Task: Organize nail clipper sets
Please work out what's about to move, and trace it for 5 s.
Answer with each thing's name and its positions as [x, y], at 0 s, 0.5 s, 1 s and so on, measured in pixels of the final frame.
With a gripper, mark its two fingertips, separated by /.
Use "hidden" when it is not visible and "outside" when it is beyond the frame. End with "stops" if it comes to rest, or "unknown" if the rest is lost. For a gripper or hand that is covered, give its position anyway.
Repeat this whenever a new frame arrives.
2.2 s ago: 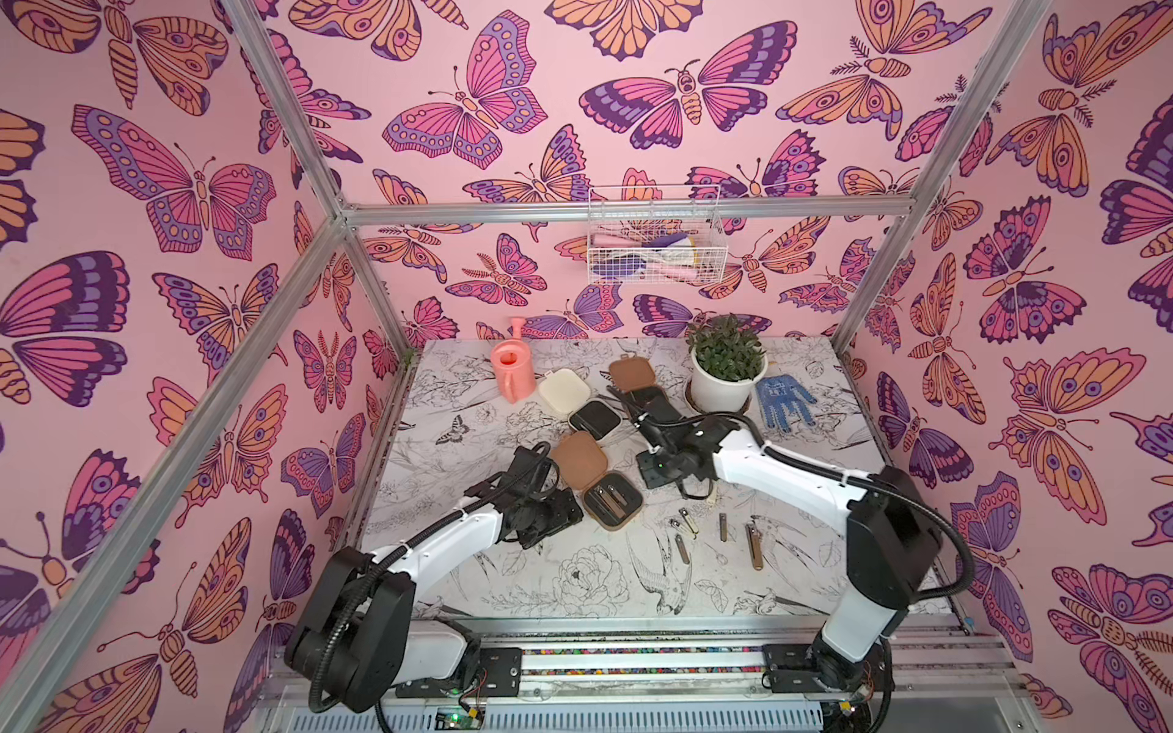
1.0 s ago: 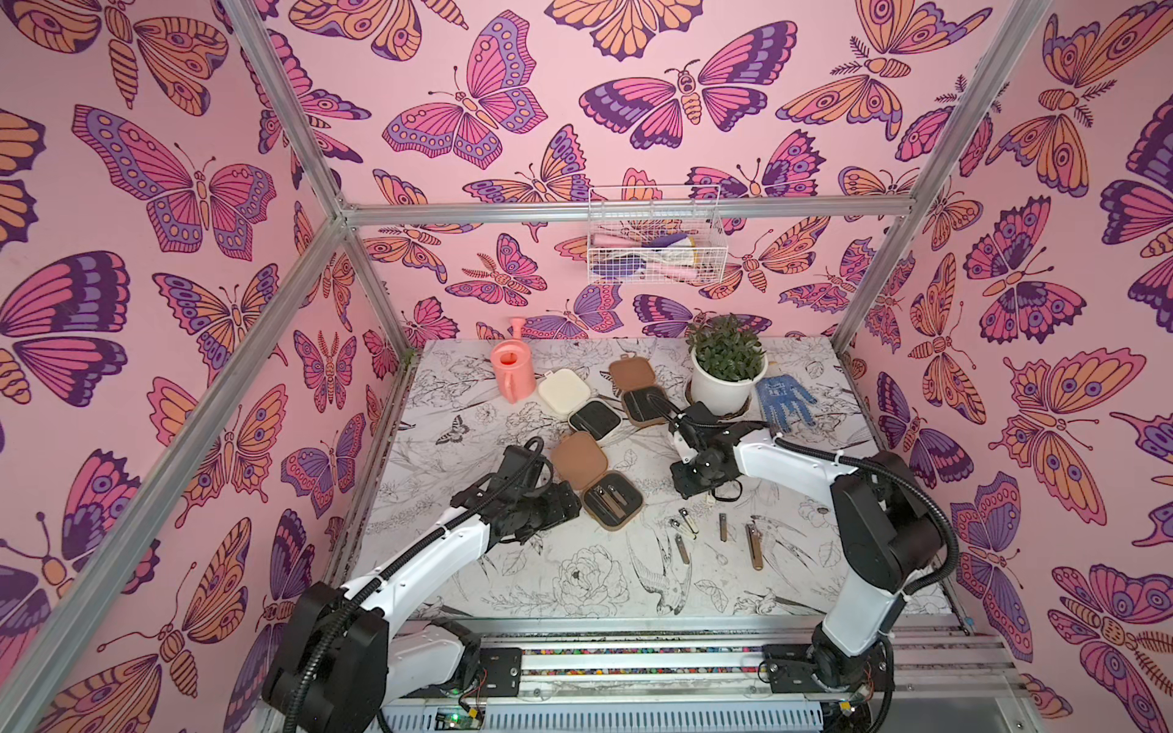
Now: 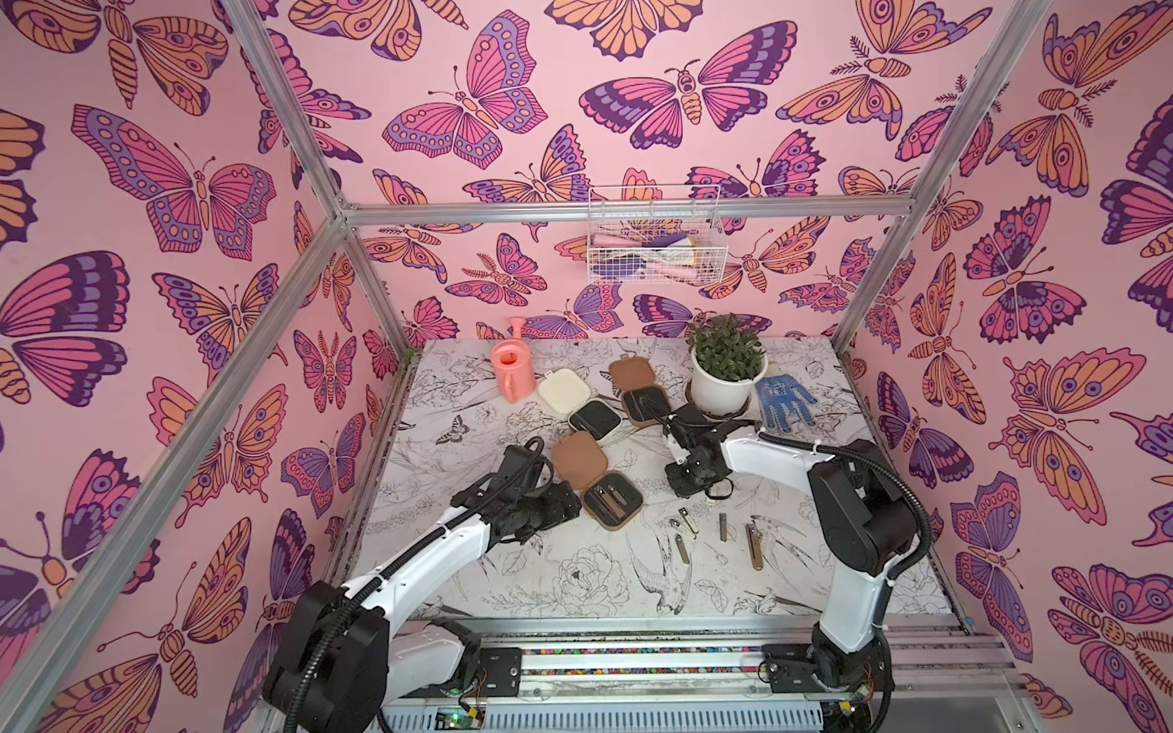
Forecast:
robot's right gripper: [676, 488]/[683, 485] [675, 488]/[679, 486] [628, 474]/[631, 472] [624, 490]/[627, 487] stops

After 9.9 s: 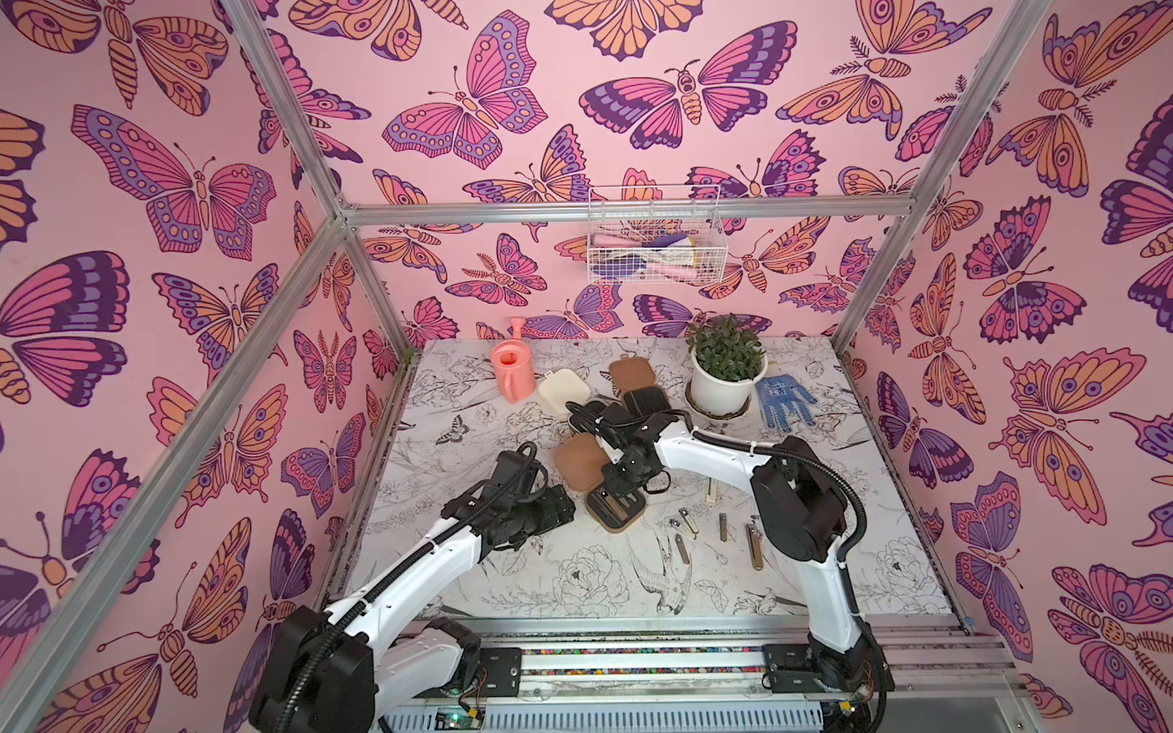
robot's left gripper: [540, 522]/[574, 507] [537, 523]/[572, 508] [531, 500]/[568, 485] [532, 461]/[567, 447] [523, 456]/[558, 441] [520, 458]/[555, 443] [505, 492]/[535, 474] [511, 511]/[530, 495] [509, 488]/[528, 470] [531, 476]/[548, 458] [540, 466]/[555, 449]
robot's right gripper: [619, 487]/[622, 485] [618, 487]/[623, 484] [630, 476]/[640, 471] [639, 482]/[652, 478] [644, 486]/[652, 483] [647, 484]/[648, 484] [638, 472]/[638, 471] [625, 466]/[625, 466] [618, 443]/[634, 429] [645, 474]/[668, 484] [628, 472]/[645, 487]

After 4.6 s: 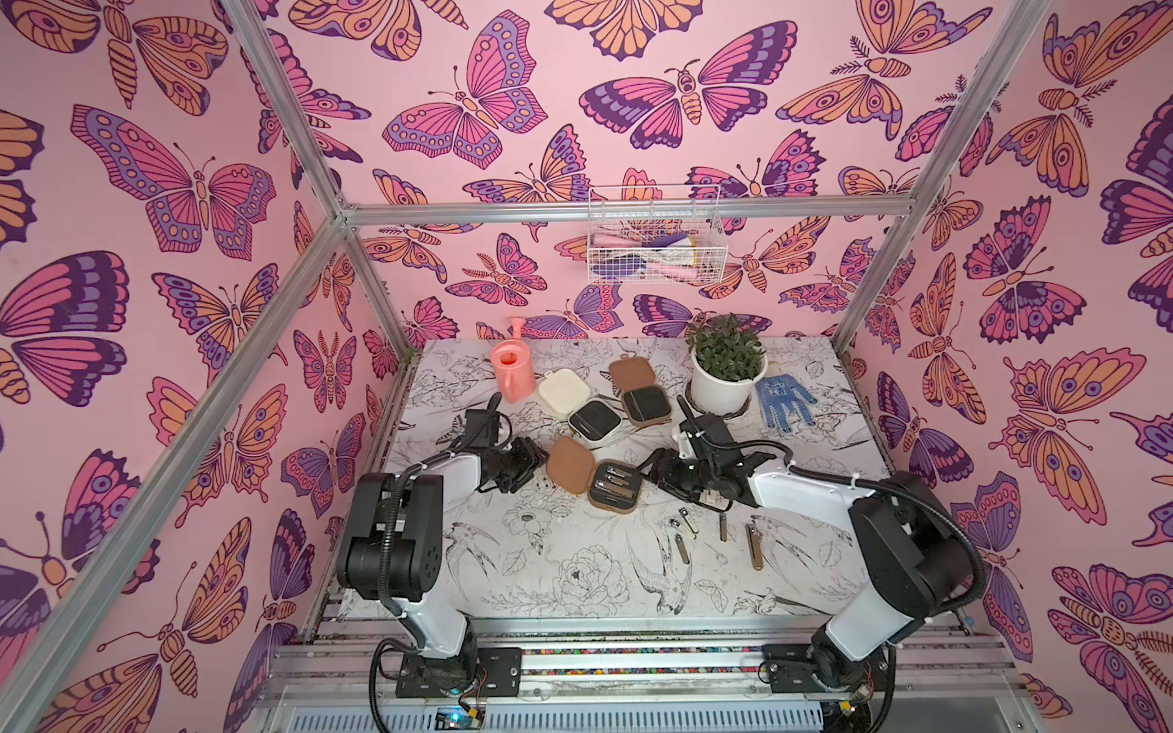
brown manicure case: [594, 475] [599, 475] [611, 479] stops
robot's left gripper: [535, 474]/[551, 457] [545, 465]/[561, 449] [575, 474]/[594, 461] [591, 481]/[613, 469] [585, 490]/[616, 481] stops

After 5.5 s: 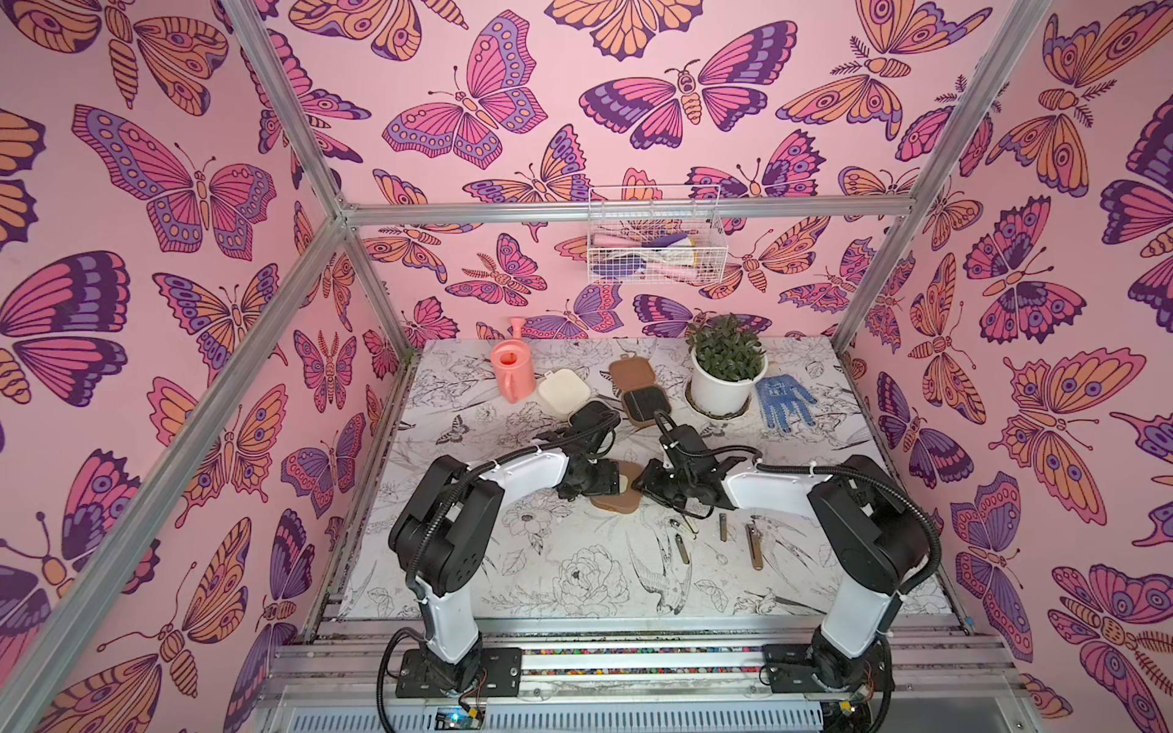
brown manicure case: [616, 486] [616, 486] [614, 486] [564, 483] [532, 484] stops
robot's left gripper: [582, 490]/[617, 488] [586, 491]/[620, 488] [567, 489]/[603, 487] [546, 454]/[586, 450] [517, 455]/[560, 446] [521, 459]/[562, 449] stops
robot's right gripper: [631, 485]/[641, 491] [632, 485]/[641, 491] [629, 487]/[640, 493] [590, 475]/[600, 480] [541, 479]/[556, 484] [589, 389]/[603, 386] [597, 421]/[608, 415] [608, 416]/[618, 410] stops

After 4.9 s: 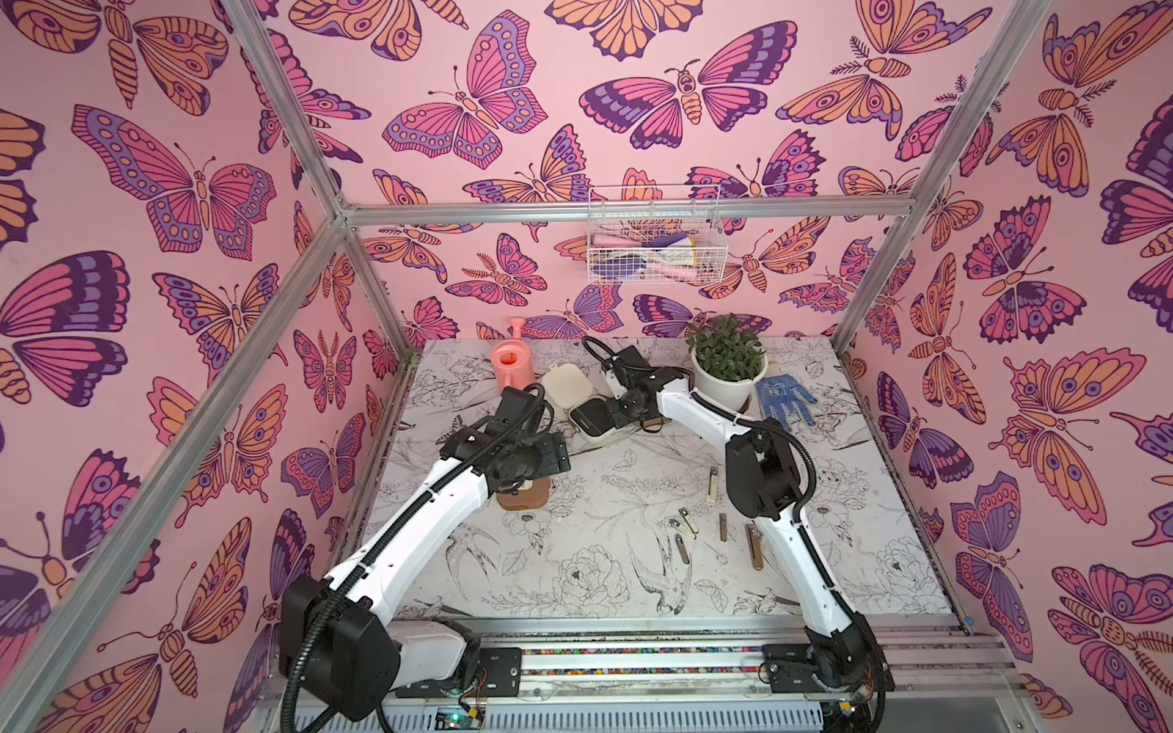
cream manicure case: [581, 403] [598, 431] [609, 480] stops
cream nail clipper: [713, 486] [713, 486] [713, 486] [713, 486] [713, 486] [713, 486] [713, 486] [674, 489] [636, 493] [632, 502] [632, 502]
robot's left gripper: [526, 466]/[565, 455] [523, 475]/[563, 464] [527, 489]/[567, 479] stops
robot's right gripper: [615, 412]/[616, 412] [635, 444]/[635, 444] [654, 493]/[654, 493] [653, 471]/[668, 465] [707, 484]/[730, 485] [702, 487]/[718, 489] [707, 484]/[712, 484] [686, 482]/[693, 480] [632, 493]/[637, 490] [626, 502]/[631, 498] [622, 500]/[627, 496]

